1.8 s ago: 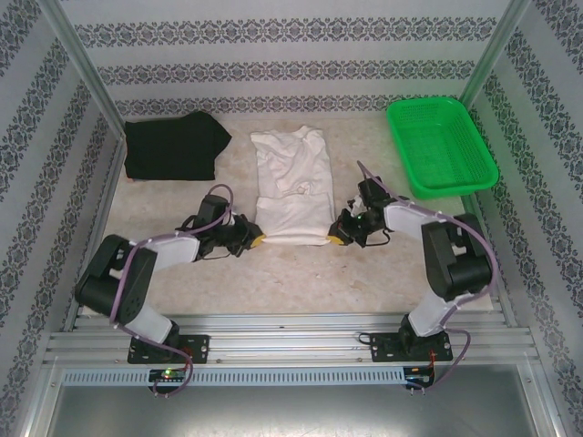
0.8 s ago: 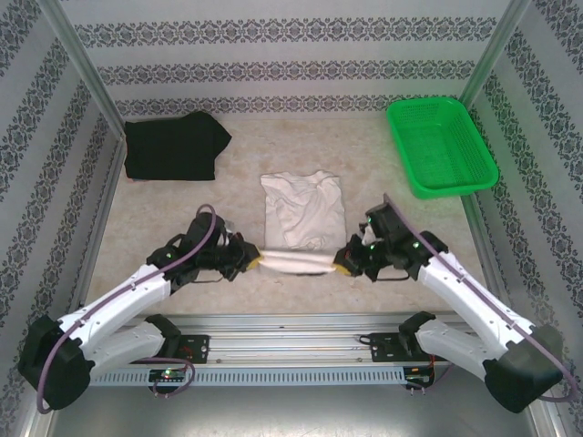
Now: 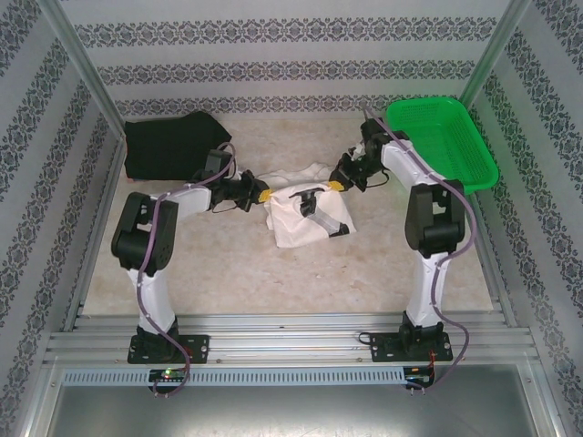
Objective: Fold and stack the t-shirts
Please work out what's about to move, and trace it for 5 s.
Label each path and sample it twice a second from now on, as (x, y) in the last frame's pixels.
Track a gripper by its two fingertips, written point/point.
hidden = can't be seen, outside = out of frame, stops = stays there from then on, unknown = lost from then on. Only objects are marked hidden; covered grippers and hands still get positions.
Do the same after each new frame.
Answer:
white t-shirt with dark print: (307, 206) (306, 203) (306, 203) (306, 203) (306, 203) (306, 203) (308, 191) (304, 186) (301, 185) (297, 185) (294, 184)
robot's left gripper: (271, 192)/(271, 192) (265, 165)/(267, 153) (276, 159)/(284, 149) (265, 190)/(277, 183) (264, 197)/(276, 191) (270, 192)/(270, 192) (265, 183)/(266, 183) (264, 182)/(264, 182) (253, 187)/(254, 187) (234, 165)/(245, 156) (253, 206)/(266, 195)
robot's right gripper: (330, 186)/(330, 186) (325, 155)/(333, 165) (325, 171)/(332, 178) (321, 176)/(331, 185) (321, 175)/(331, 184) (324, 176)/(324, 176) (322, 150)/(323, 150) (315, 148)/(315, 148) (301, 142)/(303, 146) (314, 124)/(320, 135) (326, 161)/(339, 169)

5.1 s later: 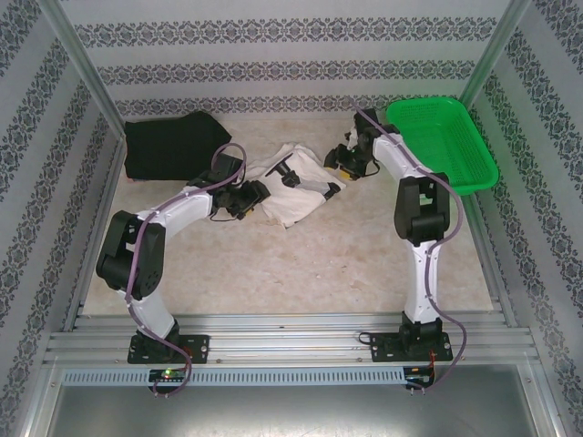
white t-shirt with dark print: (293, 184) (291, 187) (289, 191) (295, 188) (275, 164) (249, 152) (253, 156) (266, 178) (270, 217) (266, 229) (265, 230)
robot's left gripper: (253, 208)/(266, 197) (243, 221)/(257, 209) (249, 215)/(262, 202) (267, 201)/(271, 198) (260, 152)/(261, 152) (233, 130)/(235, 130) (232, 137)/(234, 137) (251, 164)/(252, 164) (246, 231)/(247, 231) (223, 243)/(235, 233) (217, 221)/(229, 210)
robot's right gripper: (327, 168)/(340, 175) (317, 199)/(329, 206) (317, 201)/(329, 212) (320, 186)/(332, 197) (321, 191)/(339, 207) (323, 189)/(339, 203) (322, 190)/(339, 204) (322, 196)/(341, 211) (306, 202)/(327, 218) (295, 211)/(318, 224) (295, 211)/(318, 224)

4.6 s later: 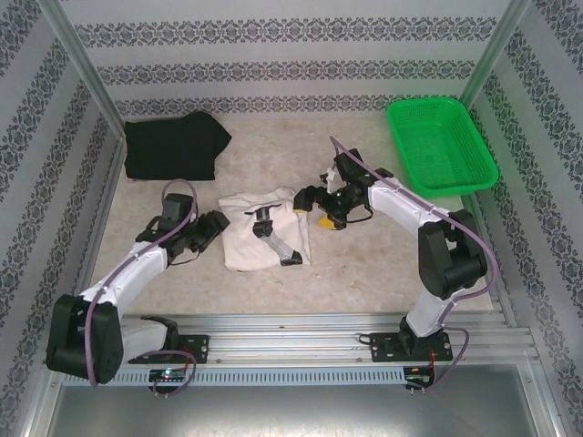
white t-shirt with dark print: (265, 230) (265, 230) (265, 229) (262, 219) (243, 183) (223, 163) (200, 155) (183, 148) stops
robot's left gripper: (215, 236)/(227, 224) (219, 217)/(232, 206) (237, 207)/(247, 203) (238, 178)/(239, 178) (236, 138)/(237, 138) (204, 126)/(205, 126) (168, 125)/(169, 125) (144, 122)/(145, 121) (155, 128)/(156, 127) (143, 127)/(157, 108) (130, 161)/(140, 138)
robot's right gripper: (295, 211)/(318, 224) (295, 211)/(318, 224) (295, 209)/(317, 222) (296, 207)/(319, 220) (299, 212)/(321, 225) (300, 213)/(322, 227) (292, 210)/(316, 223) (286, 205)/(310, 219) (276, 206)/(301, 218) (278, 209)/(303, 222) (280, 202)/(304, 213)

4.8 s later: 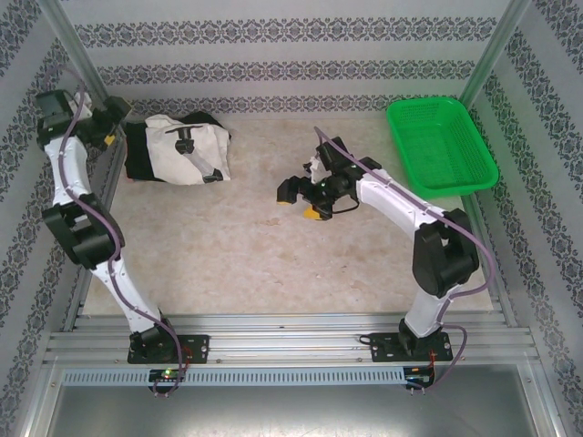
white t-shirt with dark print: (187, 151) (187, 151) (187, 151) (188, 149) (186, 148) (182, 154) (179, 157) (179, 157) (179, 157) (179, 157) (186, 163)
robot's left gripper: (116, 132)/(130, 110) (153, 192)/(157, 170) (160, 182)/(159, 163) (166, 169)/(165, 159) (158, 151)/(159, 149) (152, 161)/(152, 160) (143, 178)/(149, 166) (117, 172)/(137, 153) (138, 173)/(159, 157) (129, 169)/(149, 152) (131, 146)/(153, 131)
robot's right gripper: (279, 203)/(303, 215) (281, 206)/(305, 217) (280, 204)/(304, 216) (281, 205)/(304, 217) (281, 206)/(305, 217) (282, 209)/(305, 220) (277, 206)/(301, 218) (277, 202)/(301, 214) (291, 208)/(314, 218) (290, 220)/(314, 231) (270, 222)/(293, 233)

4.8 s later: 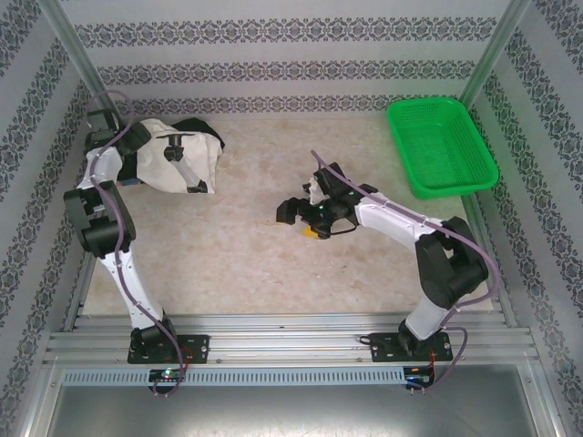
white t-shirt with dark print: (179, 157) (197, 172) (216, 187) (230, 198) (230, 198) (231, 198) (234, 196) (241, 196) (251, 197) (256, 198) (259, 198)
stack of folded shirts topped by a black one: (168, 152) (185, 167) (201, 182) (215, 194) stops
robot's left gripper: (120, 151)/(142, 134) (145, 151)/(164, 138) (184, 185)/(204, 171) (184, 186)/(206, 167) (182, 199)/(204, 179) (193, 213)/(213, 193) (198, 207)/(220, 188) (192, 205)/(216, 188) (200, 204)/(225, 187) (216, 210)/(241, 197) (232, 197)/(253, 186)
robot's right gripper: (278, 222)/(302, 233) (264, 214)/(288, 225) (267, 207)/(291, 219) (266, 218)/(289, 227) (255, 195)/(276, 205) (250, 190)/(264, 197) (256, 189)/(258, 191) (271, 186)/(272, 188) (284, 192)/(285, 193) stops

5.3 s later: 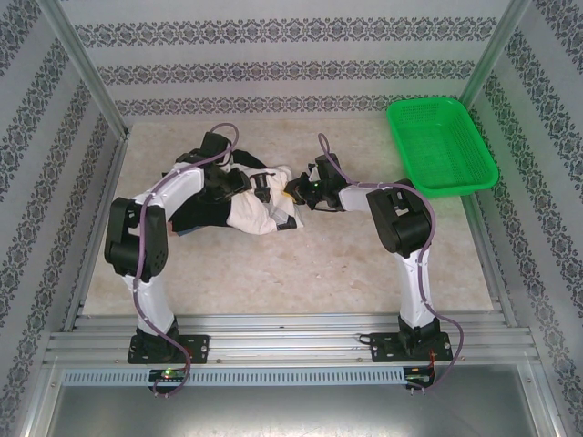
white t-shirt with dark print: (262, 198) (264, 197) (256, 176) (230, 152) (222, 185) (215, 198) (213, 198) (213, 198) (201, 175) (188, 155) (185, 152)
stack of folded shirts topped by a black one: (216, 194) (216, 194) (216, 194) (216, 194) (216, 194) (216, 194) (216, 194) (216, 194) (204, 173) (193, 155) (191, 152)
robot's left gripper: (239, 194)/(248, 189) (250, 184)/(252, 183) (246, 157)/(247, 157) (216, 131)/(217, 130) (191, 175)/(192, 174) (181, 204)/(197, 195) (143, 184)/(171, 167) (207, 192)/(222, 182) (200, 188)/(217, 179) (181, 158)/(205, 146) (139, 187)/(168, 173)
robot's right gripper: (284, 191)/(285, 193) (283, 191)/(284, 192) (279, 166)/(279, 167) (249, 140)/(249, 142) (232, 165)/(233, 166) (237, 185)/(241, 190) (243, 176)/(257, 185) (263, 188)/(286, 193) (282, 193)/(306, 197) (295, 201)/(322, 207) (383, 210)/(414, 221)

